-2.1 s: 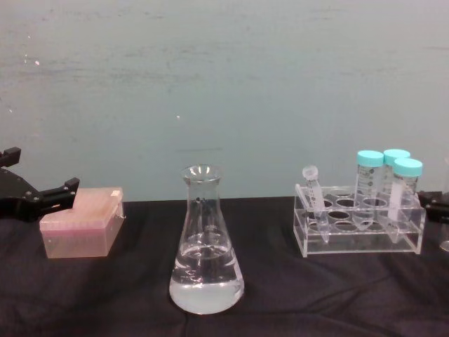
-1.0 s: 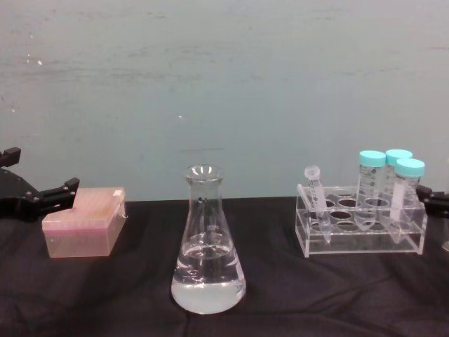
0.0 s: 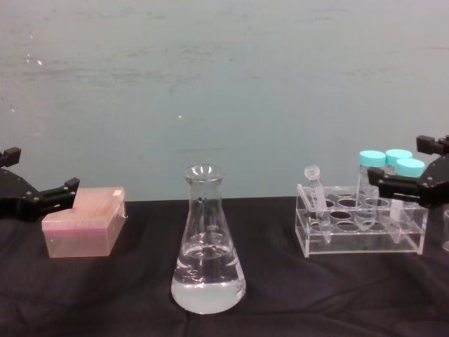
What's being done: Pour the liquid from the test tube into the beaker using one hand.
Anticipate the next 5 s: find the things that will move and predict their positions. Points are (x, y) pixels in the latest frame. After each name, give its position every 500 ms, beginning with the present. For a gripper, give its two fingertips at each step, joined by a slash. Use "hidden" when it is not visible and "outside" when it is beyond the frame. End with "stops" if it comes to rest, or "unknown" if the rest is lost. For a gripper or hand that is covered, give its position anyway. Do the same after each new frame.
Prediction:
right gripper: (371, 175)/(420, 143) (347, 179)/(393, 146) (328, 182)/(374, 149) (312, 184)/(356, 151) (298, 186)/(342, 154) (291, 186)/(333, 155) (287, 186)/(329, 157) (285, 186)/(327, 159) (286, 186)/(327, 161) (288, 187)/(330, 163) (291, 190)/(333, 166)

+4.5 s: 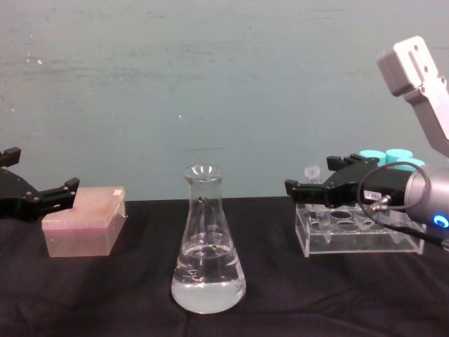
small clear test tube: (318, 204) (318, 204) (318, 204) (318, 204) (318, 204) (318, 204) (318, 204) (318, 203) (321, 201) (325, 199) (326, 196)
right gripper: (288, 187)/(330, 163) (291, 190)/(333, 166) (294, 193)/(336, 169) (294, 197)/(335, 173) (296, 196)/(337, 173) (298, 194)/(340, 171) (299, 193)/(341, 171) (303, 191)/(336, 174) (309, 189)/(334, 176) (315, 186)/(332, 179) (316, 183)/(332, 176)

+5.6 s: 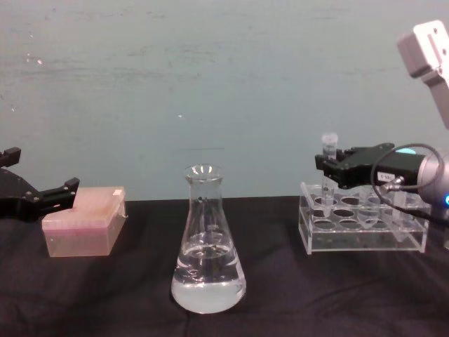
small clear test tube: (328, 174) (333, 155) (321, 145) (309, 134) (297, 124) (286, 124) (279, 116) (283, 112) (281, 114) (270, 116) (257, 119)
right gripper: (319, 161)/(335, 154) (324, 142)/(340, 136) (312, 132)/(329, 125) (300, 122)/(317, 114) (288, 112)/(305, 103) (274, 112)/(293, 103) (267, 106)/(284, 96) (270, 105)/(287, 94) (267, 108)/(283, 95) (255, 111)/(271, 98) (239, 117)/(256, 102)

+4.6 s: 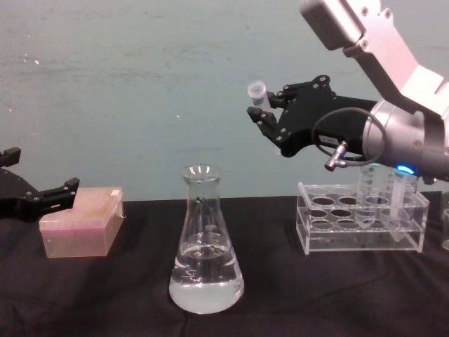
small clear test tube: (267, 117) (254, 119) (254, 122) (254, 125) (255, 123) (251, 127) (252, 128) (252, 129) (249, 130) (237, 133) (231, 135)
right gripper: (251, 112)/(267, 98) (236, 118)/(253, 103) (236, 121)/(251, 105) (236, 124)/(249, 106) (238, 124)/(250, 105) (234, 129)/(245, 110) (233, 130)/(244, 111) (234, 131)/(244, 112) (232, 132)/(241, 113) (220, 135)/(229, 116) (214, 138)/(223, 118)

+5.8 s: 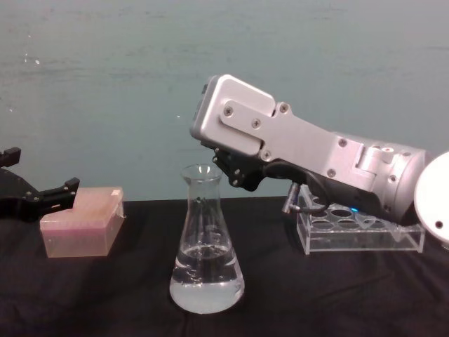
small clear test tube: (222, 138) (227, 138) (231, 137) (234, 136) (231, 135) stops
right gripper: (205, 142)/(213, 121) (210, 142)/(218, 121) (215, 142)/(222, 120) (219, 142)/(225, 120) (216, 143)/(221, 120) (211, 143)/(216, 121) (212, 143)/(217, 120) stops

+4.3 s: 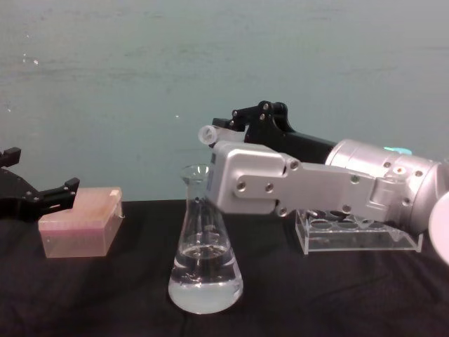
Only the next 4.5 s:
small clear test tube: (228, 135) (229, 136) (228, 133) (229, 133) (229, 131) (231, 129) (231, 129) (231, 128) (229, 125) (228, 122)
right gripper: (213, 145)/(216, 122) (213, 147)/(217, 123) (214, 144)/(216, 121) (215, 145)/(216, 122) (217, 143)/(217, 119) (219, 141)/(219, 118) (220, 141)/(219, 117) (220, 140)/(218, 116) (220, 137)/(217, 113) (220, 134)/(217, 111)

